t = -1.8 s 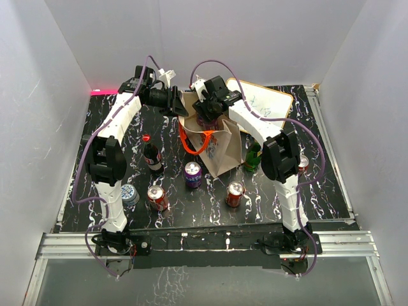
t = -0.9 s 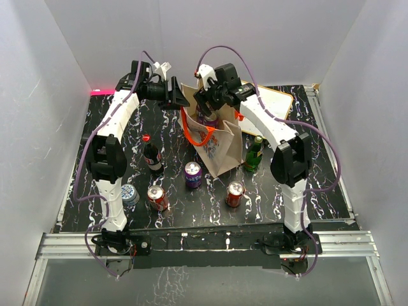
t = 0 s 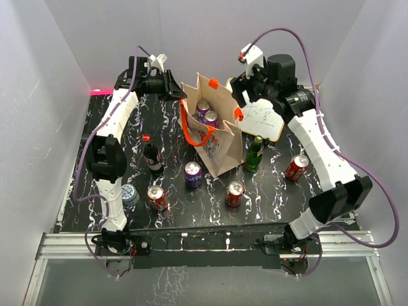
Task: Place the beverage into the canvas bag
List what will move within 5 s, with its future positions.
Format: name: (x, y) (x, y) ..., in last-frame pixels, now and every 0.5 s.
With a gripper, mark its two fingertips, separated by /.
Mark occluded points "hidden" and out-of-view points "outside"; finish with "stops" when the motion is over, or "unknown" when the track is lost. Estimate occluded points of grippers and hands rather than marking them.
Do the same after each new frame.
green glass bottle: (254, 156) (254, 156) (254, 156) (254, 156) (257, 155) (257, 155) (257, 155) (253, 143) (246, 118) (239, 93) (220, 101)
robot's left gripper: (185, 98)/(188, 96) (188, 99)/(189, 99) (190, 103)/(190, 103) (190, 110)/(190, 109) stops
robot's right gripper: (232, 94)/(250, 80) (250, 121)/(267, 109) (259, 128)/(277, 117) (259, 137)/(275, 125) (256, 138)/(271, 128) (253, 144)/(266, 136) (256, 142)/(263, 138) (258, 143)/(264, 140) (265, 120)/(271, 117) (253, 70)/(261, 66) (212, 85)/(218, 80)

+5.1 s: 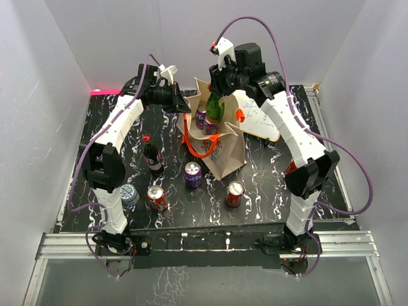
green glass bottle: (215, 105) (199, 109) (196, 111) (194, 112) (194, 114) (196, 116) (195, 119) (195, 120) (195, 121) stops
robot's right gripper: (210, 88)/(216, 84) (195, 93)/(201, 89) (188, 94)/(193, 91) (182, 94)/(187, 89) (185, 96)/(189, 91) (189, 99)/(193, 94) (188, 106)/(193, 102) (186, 105)/(190, 100) (185, 104)/(189, 99) (188, 110)/(192, 105) (189, 112)/(194, 106)

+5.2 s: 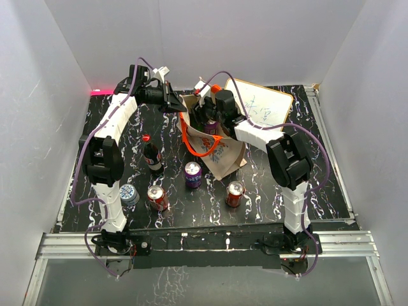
green glass bottle: (197, 124) (197, 123) (196, 123) (195, 121) (193, 120) (193, 119) (194, 119) (194, 119) (194, 119) (194, 119) (191, 118)
robot's right gripper: (189, 115)/(195, 107) (186, 116)/(197, 104) (185, 116)/(197, 103) (185, 110)/(197, 98) (190, 93)/(205, 78) (206, 87)/(219, 76) (196, 110)/(205, 101) (187, 115)/(196, 107) (190, 112)/(193, 109) (188, 111)/(192, 108) (185, 109)/(189, 105)

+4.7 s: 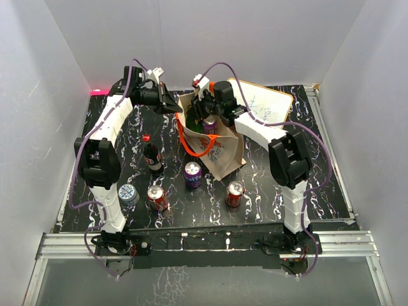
robot's left gripper: (182, 111)/(182, 111) (180, 113)/(180, 112) (178, 112)/(179, 112) (178, 112)/(179, 111) (178, 110)/(180, 108) (178, 108)/(179, 106) stops
robot's right gripper: (187, 111)/(191, 107) (184, 107)/(187, 103) (182, 106)/(185, 102) (183, 110)/(186, 106) (183, 111)/(187, 107) (183, 119)/(191, 110) (183, 117)/(193, 106) (200, 93)/(213, 79) (273, 102)/(294, 94) (291, 147)/(317, 143) (287, 159)/(311, 157)

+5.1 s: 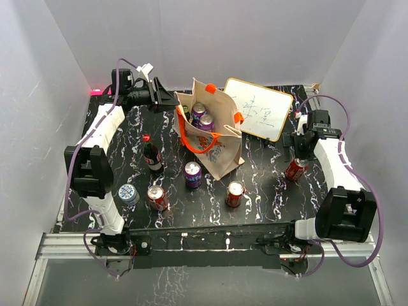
red soda can: (296, 168) (296, 168) (296, 168) (286, 165) (276, 161) (266, 157) (256, 153) (246, 149) (235, 145) (225, 142) (215, 138)
robot's left gripper: (175, 107)/(179, 103) (175, 110)/(179, 105) (175, 110)/(179, 105) (176, 109)/(179, 105) (175, 110)/(180, 105) (175, 107)/(180, 102) (175, 104)/(179, 100) (183, 105)/(186, 102) (184, 107)/(184, 107) (183, 112)/(183, 111) (180, 111)/(181, 111)
robot's right gripper: (286, 160)/(310, 159) (288, 163)/(310, 162) (290, 164)/(310, 164) (290, 163)/(307, 163) (292, 116)/(309, 114) (242, 83)/(258, 76) (214, 97)/(228, 89) (211, 99)/(225, 90) (212, 109)/(223, 98) (207, 114)/(217, 103) (192, 124)/(201, 112)

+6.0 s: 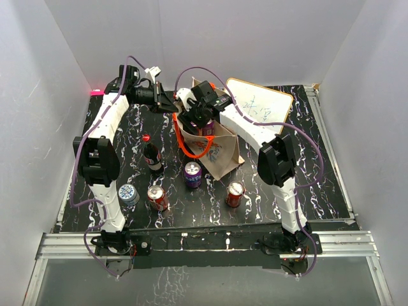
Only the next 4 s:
red soda can: (194, 130) (195, 132) (196, 134) (196, 135) (196, 135) (201, 136) (204, 139) stops
robot's right gripper: (189, 132)/(198, 121) (187, 133)/(195, 121) (188, 134)/(194, 122) (188, 136)/(194, 121) (188, 136)/(195, 120) (200, 136)/(208, 122) (208, 146)/(216, 132) (206, 150)/(216, 138) (205, 149)/(213, 139)

